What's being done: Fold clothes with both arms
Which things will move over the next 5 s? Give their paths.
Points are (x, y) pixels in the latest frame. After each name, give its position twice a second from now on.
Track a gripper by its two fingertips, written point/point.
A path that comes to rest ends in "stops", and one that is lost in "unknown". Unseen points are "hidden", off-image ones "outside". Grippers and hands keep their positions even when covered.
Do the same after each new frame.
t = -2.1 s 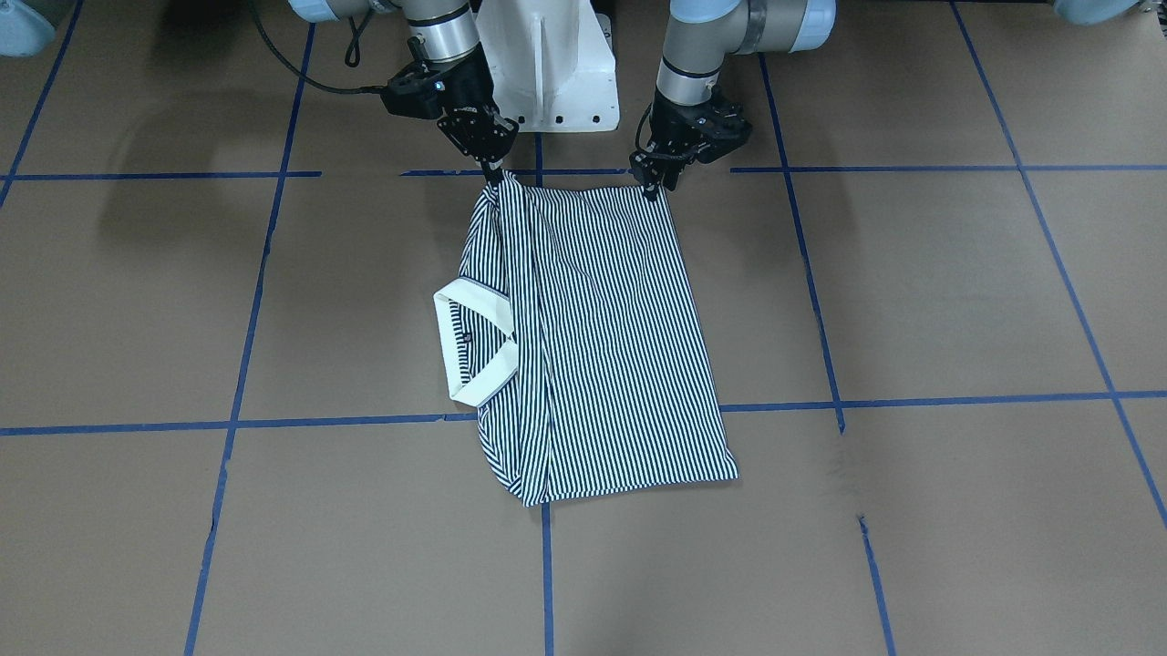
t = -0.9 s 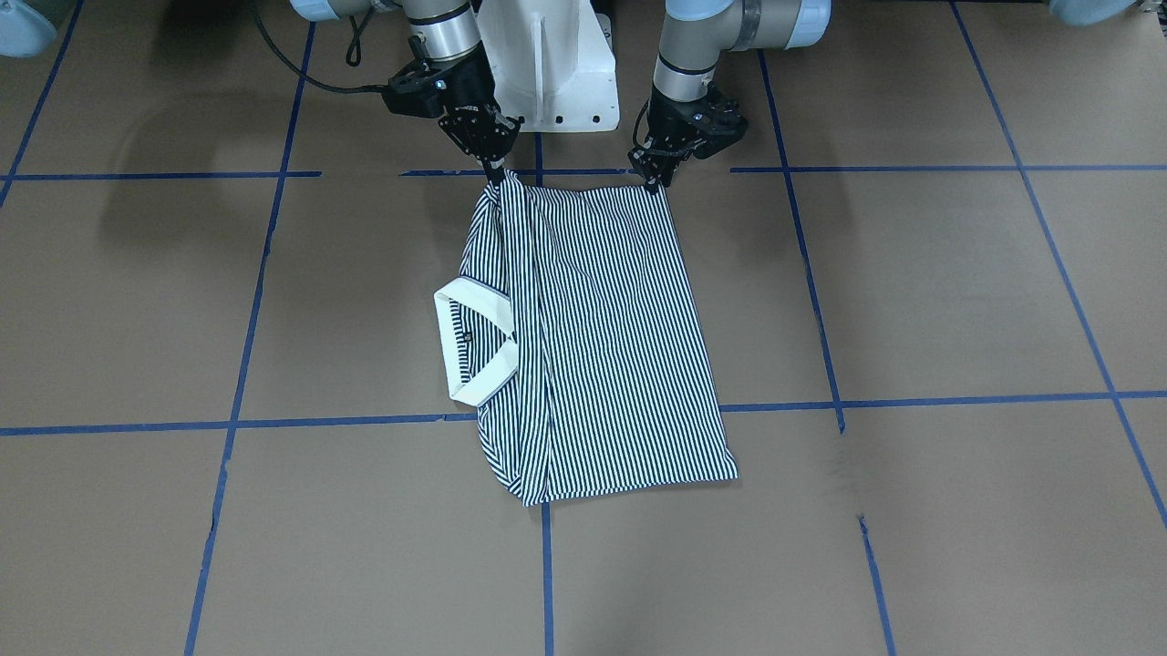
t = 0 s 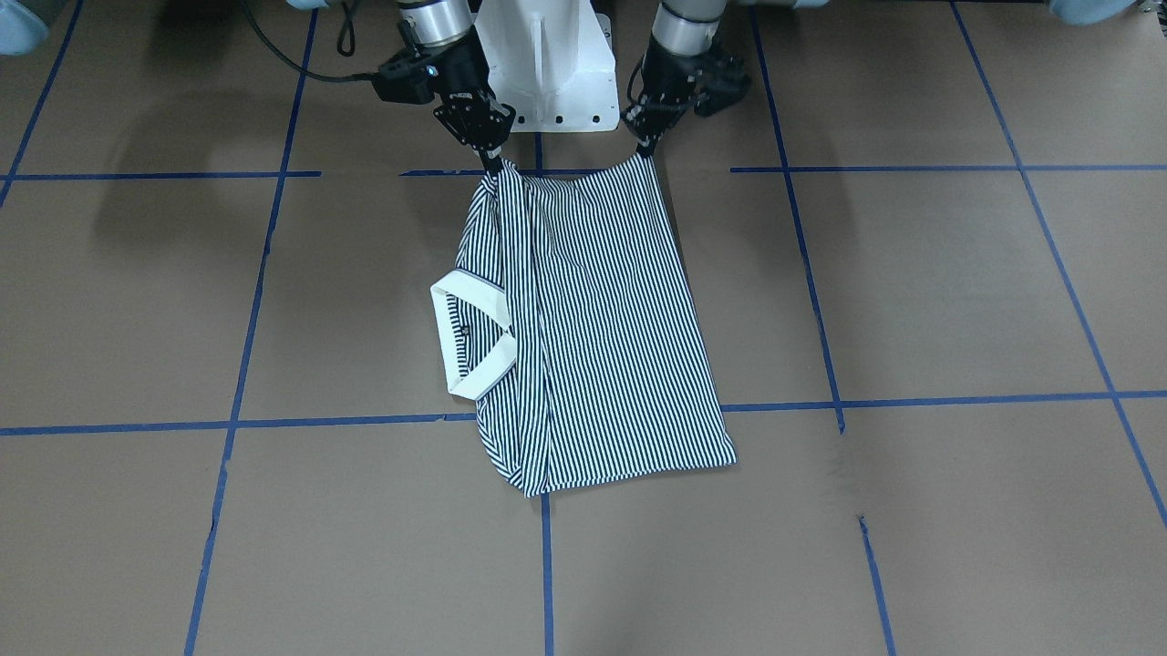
striped shirt with white collar: (583, 335) (586, 345) (589, 354) stops
robot's left gripper: (643, 156)/(643, 156) (651, 143)/(650, 143) (687, 232)/(686, 233) (719, 352)/(718, 352) (774, 445)/(750, 455) (768, 423)/(744, 431) (811, 383)/(793, 387) (811, 379)/(810, 379) stops
robot's right gripper: (496, 175)/(496, 175) (491, 186)/(491, 186) (510, 271)/(510, 270) (533, 382)/(528, 381) (554, 488)/(514, 473) (522, 485)/(457, 462) (398, 439)/(334, 422) (464, 294)/(405, 281) (480, 279)/(466, 275) (490, 310)/(490, 310) (488, 326)/(488, 326)

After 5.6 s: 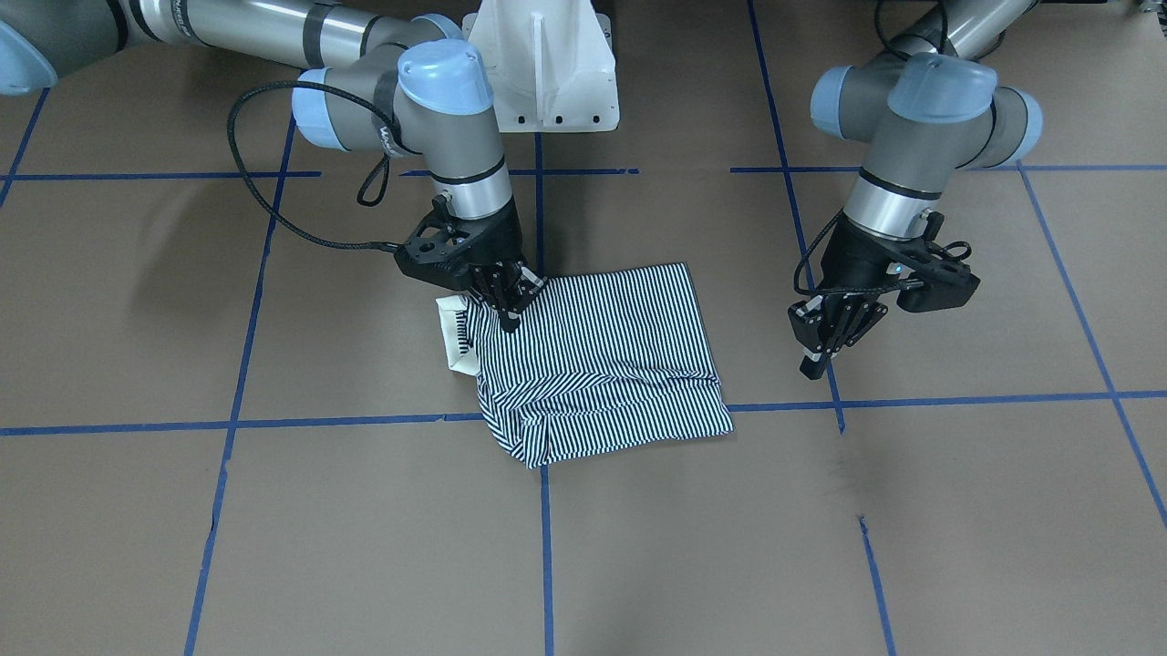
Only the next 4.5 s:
striped shirt with white collar: (591, 361) (591, 361) (591, 361) (591, 361) (591, 361) (591, 361) (591, 361) (591, 361) (576, 362) (560, 364)
robot's right gripper: (513, 330)/(513, 330) (478, 292)/(478, 292) (473, 295)/(473, 295) (474, 320)/(474, 320) (474, 329)/(474, 329) (481, 340)/(481, 340) (479, 342)/(479, 342) (475, 343)/(475, 343) (473, 342)/(473, 342) (469, 359)/(428, 343)

